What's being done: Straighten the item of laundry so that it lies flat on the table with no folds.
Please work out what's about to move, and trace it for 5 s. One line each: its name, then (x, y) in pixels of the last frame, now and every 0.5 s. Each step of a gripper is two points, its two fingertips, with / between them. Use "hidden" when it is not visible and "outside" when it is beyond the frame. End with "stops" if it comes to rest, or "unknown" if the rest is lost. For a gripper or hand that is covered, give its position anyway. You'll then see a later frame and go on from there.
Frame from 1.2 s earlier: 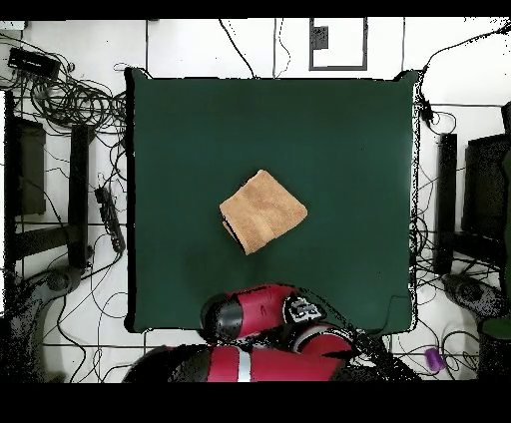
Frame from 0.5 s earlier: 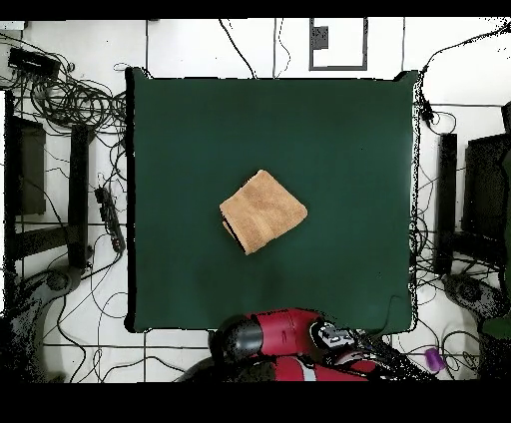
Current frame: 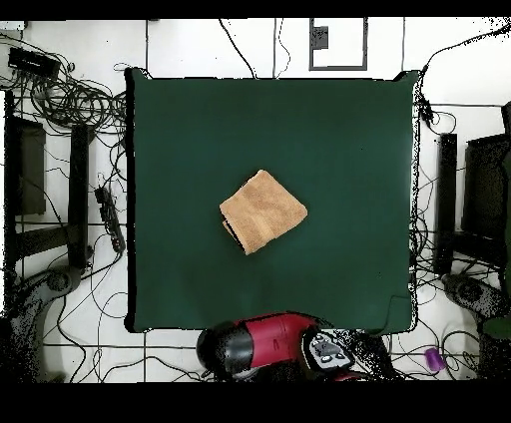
gripper: (232, 350)/(246, 344) (220, 332)/(235, 326) (211, 316)/(225, 309) (206, 297)/(219, 289) (200, 269)/(213, 262) (200, 263)/(213, 256) (201, 263)/(213, 256) (205, 264)/(218, 257) (228, 266)/(242, 260) (241, 262)/(256, 256) (241, 253)/(256, 248)

